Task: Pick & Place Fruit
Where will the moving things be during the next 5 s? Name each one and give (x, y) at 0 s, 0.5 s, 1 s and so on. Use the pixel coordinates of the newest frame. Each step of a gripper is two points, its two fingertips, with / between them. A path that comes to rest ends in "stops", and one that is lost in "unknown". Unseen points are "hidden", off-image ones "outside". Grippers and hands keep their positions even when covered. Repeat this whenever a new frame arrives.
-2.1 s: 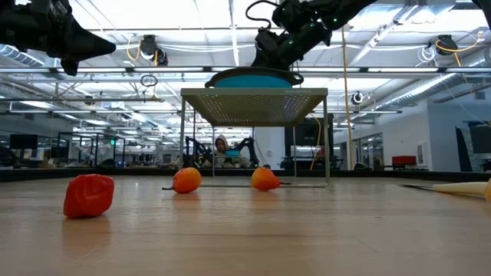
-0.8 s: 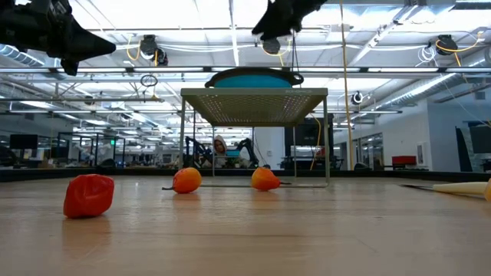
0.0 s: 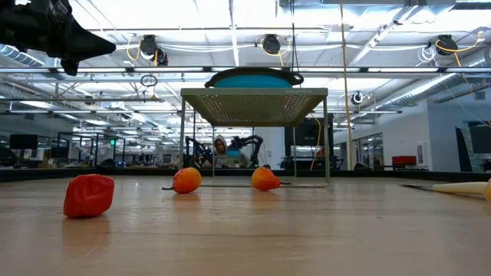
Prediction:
orange pepper: (489, 191) (489, 191) (489, 191) (489, 191) (489, 191) (489, 191) (489, 191) (489, 191) (489, 191) (489, 191) (489, 178)
robot's right gripper: outside outside outside/(397, 24) outside outside outside outside outside outside outside outside

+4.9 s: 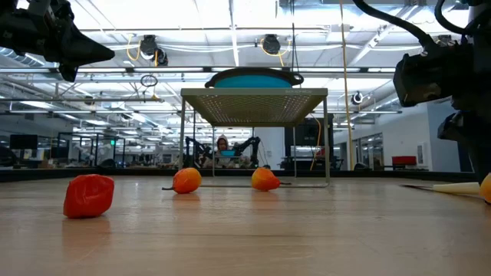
orange pepper: (489, 189) (489, 150) (405, 2) hidden hidden hidden hidden (283, 5) (289, 26) (278, 45) (269, 61)
robot's right gripper: outside outside outside/(391, 20) outside outside outside outside outside/(277, 10) (287, 16)/(289, 25) (274, 41)/(277, 48) (262, 57)/(265, 64)

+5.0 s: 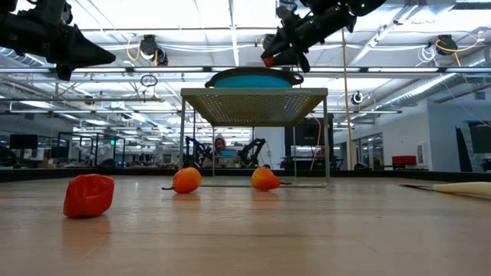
robot's right gripper: (262, 57)/(265, 64) (259, 65)/(263, 70) (261, 69)/(265, 73) (260, 76)/(264, 79) (258, 74)/(263, 77) (255, 52)/(261, 57) (259, 18)/(261, 22) outside outside outside (294, 14)/(294, 15)

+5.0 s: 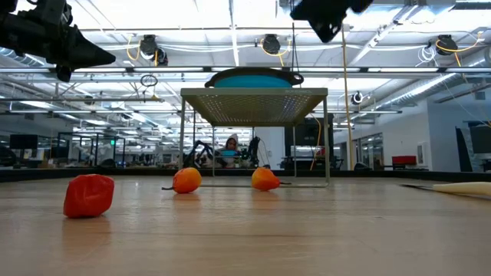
robot's right gripper: (294, 14)/(294, 15) (288, 74)/(288, 74) (294, 118)/(294, 118) (300, 142)/(300, 142) (290, 144)/(290, 144) (276, 156)/(276, 156) (290, 148)/(290, 148) (275, 122)/(275, 122) (267, 127)/(267, 127) (258, 139)/(268, 141) (253, 157)/(272, 155)

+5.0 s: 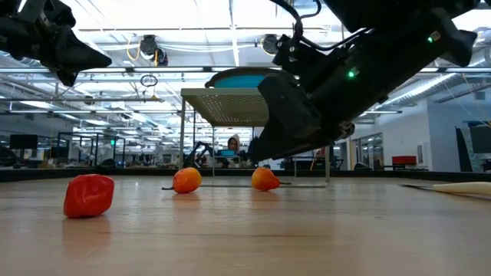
orange pepper: (265, 179) (265, 179) (256, 152) (248, 125) (243, 109) hidden hidden hidden (267, 4) (270, 18) (273, 35)
robot's right gripper: (253, 157)/(272, 155) (256, 177)/(273, 173) (252, 192)/(267, 189) (246, 186)/(256, 186) (238, 55)/(246, 66) outside outside outside (264, 11)/(265, 3) (264, 22)/(269, 19) (267, 37)/(272, 40)

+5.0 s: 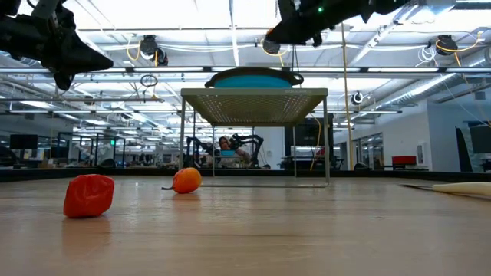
orange pepper: (273, 35) (277, 52) (275, 63) (275, 65) (275, 65) hidden hidden hidden hidden hidden hidden
robot's right gripper: (267, 37)/(272, 40) (272, 53)/(277, 57) (268, 66)/(273, 70) (269, 70)/(274, 73) (269, 70)/(274, 73) (268, 68)/(273, 72) (266, 67)/(274, 73) (262, 53)/(266, 57) (266, 37)/(266, 37) (287, 33)/(287, 33) (319, 17)/(319, 17)

